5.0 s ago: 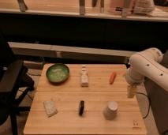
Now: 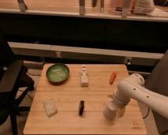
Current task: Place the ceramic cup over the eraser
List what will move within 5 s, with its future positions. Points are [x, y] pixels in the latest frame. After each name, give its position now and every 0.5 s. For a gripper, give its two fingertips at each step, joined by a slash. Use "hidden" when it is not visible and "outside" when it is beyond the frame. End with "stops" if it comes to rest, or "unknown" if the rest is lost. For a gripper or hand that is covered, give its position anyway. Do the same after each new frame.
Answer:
white ceramic cup: [110, 111] [109, 111] [107, 111] [106, 111] [105, 111] [103, 111] [102, 111] [101, 111] [99, 110] [98, 110] [96, 110]
robot's right gripper: [119, 116]/[109, 97] [119, 117]/[109, 98] [118, 116]/[109, 99] [118, 115]/[109, 100] [115, 111]/[111, 105] [113, 108]/[113, 107] [113, 107]/[112, 106] [111, 103]/[111, 102] [108, 102]/[107, 101] [102, 103]/[102, 102] [98, 104]/[97, 103]

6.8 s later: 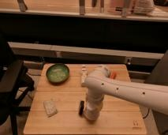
white ceramic cup: [92, 112] [100, 106] [99, 98] [89, 98] [80, 99] [80, 102] [80, 104] [80, 105] [81, 106] [81, 106] [82, 107]
robot's right gripper: [94, 106]/[93, 105] [102, 101]/[101, 100] [101, 93]/[100, 92] [90, 91]/[89, 90] [82, 95]/[81, 94] [82, 98]/[81, 97] [82, 99]/[81, 98] [82, 101]/[80, 99] [86, 105]/[77, 96] [86, 105]/[77, 97] [89, 106]/[76, 95]

